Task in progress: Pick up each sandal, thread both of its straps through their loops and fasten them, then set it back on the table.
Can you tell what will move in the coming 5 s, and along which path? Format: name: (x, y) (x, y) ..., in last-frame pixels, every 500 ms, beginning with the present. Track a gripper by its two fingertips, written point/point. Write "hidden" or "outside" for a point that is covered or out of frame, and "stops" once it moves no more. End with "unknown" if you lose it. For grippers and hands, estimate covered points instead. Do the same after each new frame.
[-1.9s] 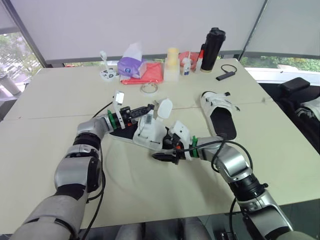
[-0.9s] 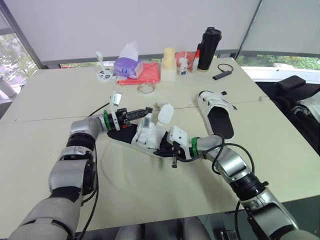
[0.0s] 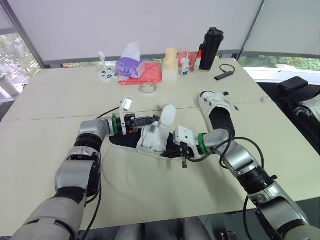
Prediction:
left gripper: (158, 118)/(155, 120) (153, 121)/(153, 122) (142, 125)/(141, 127) (143, 132)/(143, 134) (141, 132)/(140, 136) (138, 132)/(137, 138) (142, 132)/(141, 137) (149, 136)/(148, 142) (148, 140)/(147, 145) (145, 141)/(144, 145) (138, 120)/(138, 122)
right gripper: (161, 155)/(161, 156) (160, 155)/(160, 156) (160, 155)/(160, 156) (165, 151)/(166, 159) (171, 147)/(172, 152) (178, 142)/(178, 145) (179, 141)/(180, 144) (177, 143)/(178, 145) (175, 143)/(175, 145) stops

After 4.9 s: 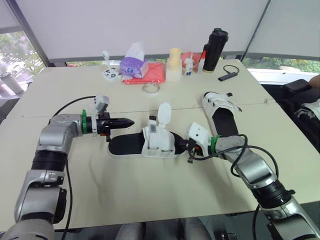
left gripper: (134, 122)/(134, 124) (153, 112)/(153, 113) (157, 108)/(159, 112) (151, 109)/(157, 115) (146, 110)/(155, 119) (150, 101)/(159, 107) (168, 109)/(169, 110) (176, 110)/(178, 111) (177, 107)/(178, 108) (175, 110)/(176, 110) (170, 115)/(171, 117)

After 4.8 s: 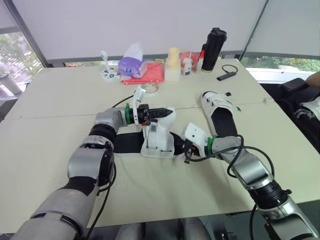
white and black strap sandal: (147, 143) (145, 147) (142, 151) (140, 157) (139, 160) stops
left gripper: (172, 111)/(173, 112) (167, 120)/(169, 123) (163, 130)/(165, 135) (159, 134)/(160, 141) (154, 134)/(152, 144) (146, 120)/(147, 121) (145, 113)/(149, 127) (147, 116)/(149, 132) (150, 118)/(150, 134) stops
right gripper: (174, 143)/(174, 145) (173, 143)/(173, 145) (172, 143)/(173, 145) (171, 143)/(172, 145) (170, 143)/(171, 145) (170, 143)/(171, 145) (171, 143)/(171, 145) (170, 143)/(171, 145) (170, 143)/(171, 145) (170, 145)/(171, 147) (167, 153)/(168, 155)

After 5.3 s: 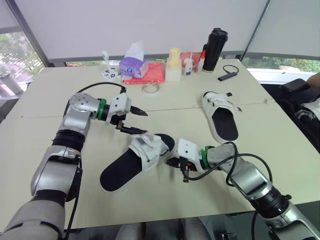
left gripper: (148, 116)/(147, 132) (151, 117)/(149, 134) (154, 120)/(151, 137) (149, 119)/(145, 136) (155, 123)/(152, 139) (156, 129)/(154, 136) (159, 125)/(158, 127) (165, 120)/(165, 122) (167, 140)/(163, 145) (177, 151)/(164, 163) (170, 142)/(161, 162)
right gripper: (165, 161)/(165, 163) (174, 145)/(174, 147) (166, 143)/(167, 145) (166, 143)/(166, 145) (166, 143)/(166, 145) (166, 143)/(166, 145) (166, 143)/(166, 146) (164, 143)/(165, 146) stops

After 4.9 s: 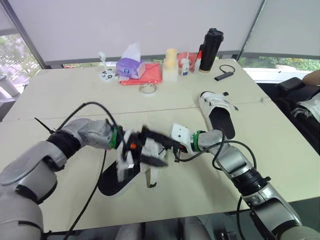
white and black strap sandal: (133, 163) (132, 164) (132, 164) (132, 164) (133, 160) (134, 155) (133, 150) stops
left gripper: (179, 145)/(167, 164) (132, 130)/(134, 151) (132, 155)/(133, 161) (140, 147)/(141, 149) (142, 141)/(143, 143) (142, 140)/(143, 142) (141, 141)/(143, 142) (141, 141)/(142, 143) (128, 142)/(130, 145) (130, 160)/(133, 171) (145, 175)/(149, 189)
right gripper: (163, 144)/(163, 146) (162, 144)/(163, 146) (162, 144)/(163, 147) (163, 145)/(163, 147) (164, 145)/(165, 148) (164, 148)/(165, 150) (162, 151)/(163, 154) stops

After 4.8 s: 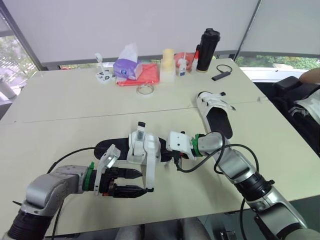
left gripper: (142, 174)/(147, 191) (150, 177)/(153, 185) (156, 171)/(157, 173) (154, 141)/(156, 143) (157, 139)/(158, 140) (159, 136)/(160, 138) (158, 142)/(160, 144) (158, 143)/(160, 145) (157, 148)/(160, 154) (156, 153)/(159, 162) (156, 154)/(159, 162)

